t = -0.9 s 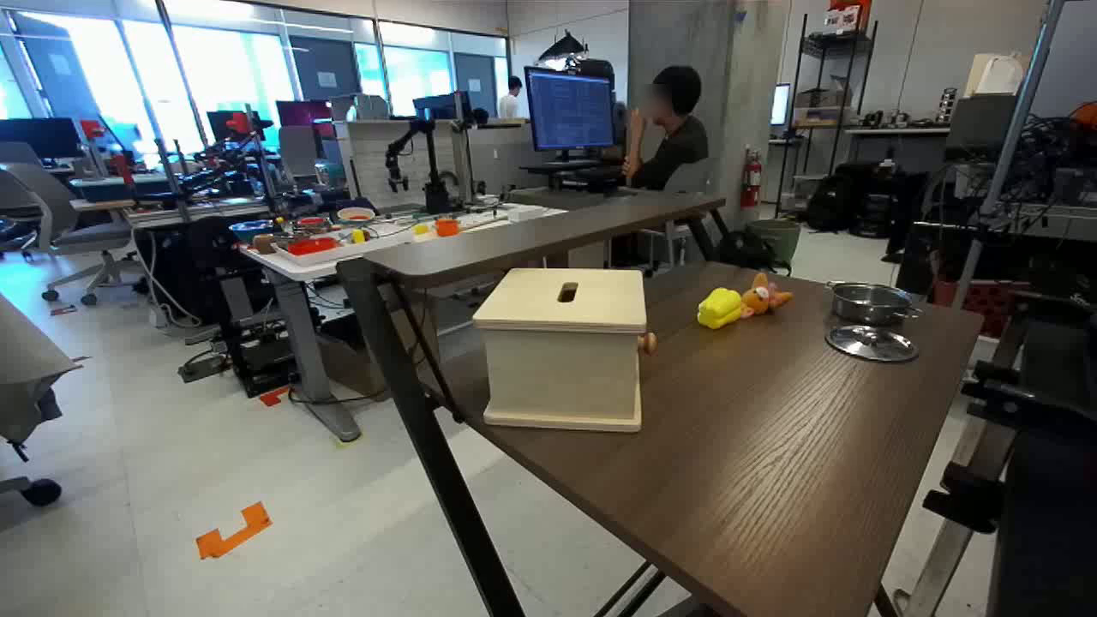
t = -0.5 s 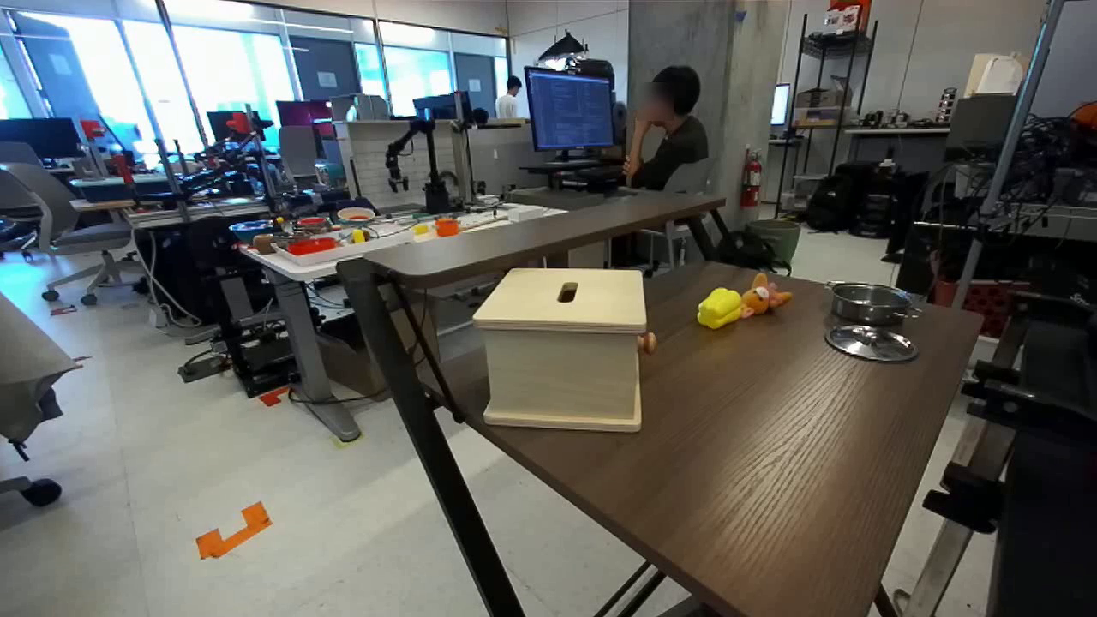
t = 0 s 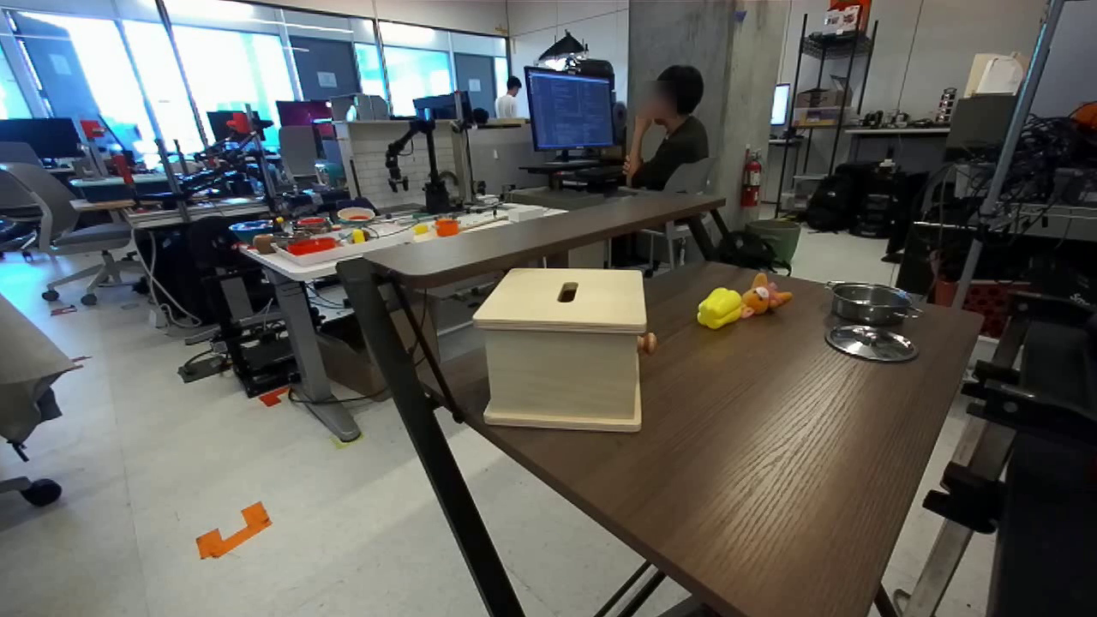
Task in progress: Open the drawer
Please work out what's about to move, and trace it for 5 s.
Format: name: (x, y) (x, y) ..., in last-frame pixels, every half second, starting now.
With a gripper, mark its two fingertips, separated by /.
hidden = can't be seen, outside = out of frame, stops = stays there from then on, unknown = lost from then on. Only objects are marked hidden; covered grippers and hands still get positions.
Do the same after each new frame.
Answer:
gripper: outside outside outside (979, 146)/(999, 160) (860, 211)/(844, 247) (844, 223)/(824, 258) (815, 257)/(799, 297) (758, 306)/(738, 346) (708, 319)/(684, 360) (679, 331)/(665, 377) (674, 317)/(665, 361)

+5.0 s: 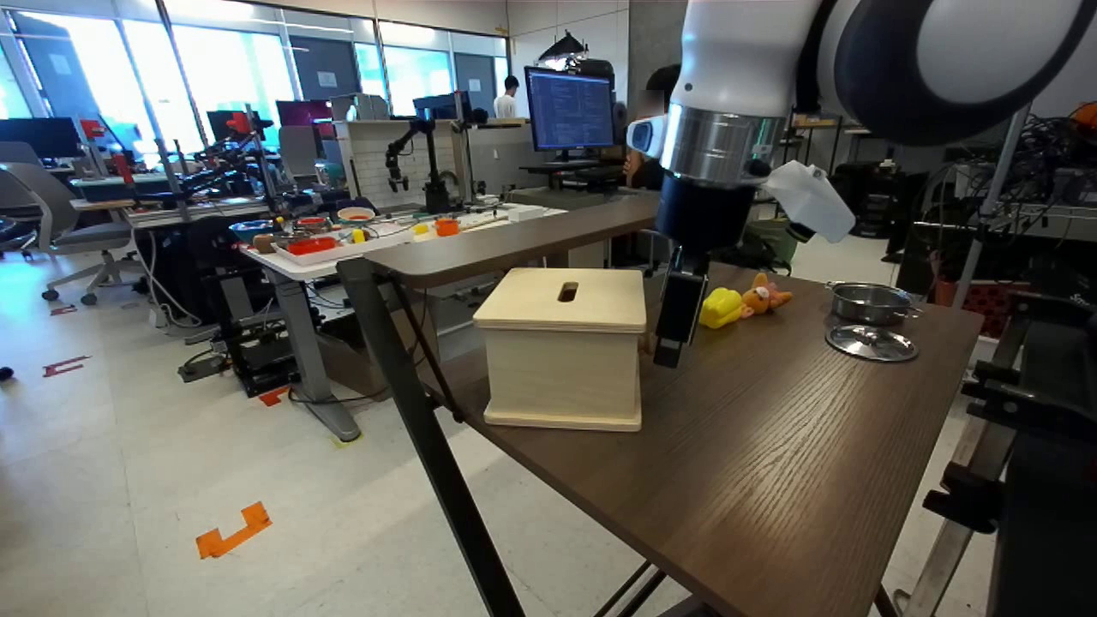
wooden drawer with red front: (578, 344) (578, 344) (577, 344) (576, 344) (575, 344) (576, 344) (586, 346) (613, 347) (649, 349) (659, 350) (661, 351)
gripper: (674, 317)/(665, 361) (667, 335)/(663, 365) (662, 360)/(661, 365) (658, 350)/(656, 372) (648, 342)/(644, 376) (649, 354)/(647, 366) (655, 355)/(654, 367) (684, 356)/(684, 369) (715, 360)/(717, 373) (738, 351)/(743, 379) (742, 332)/(753, 376)

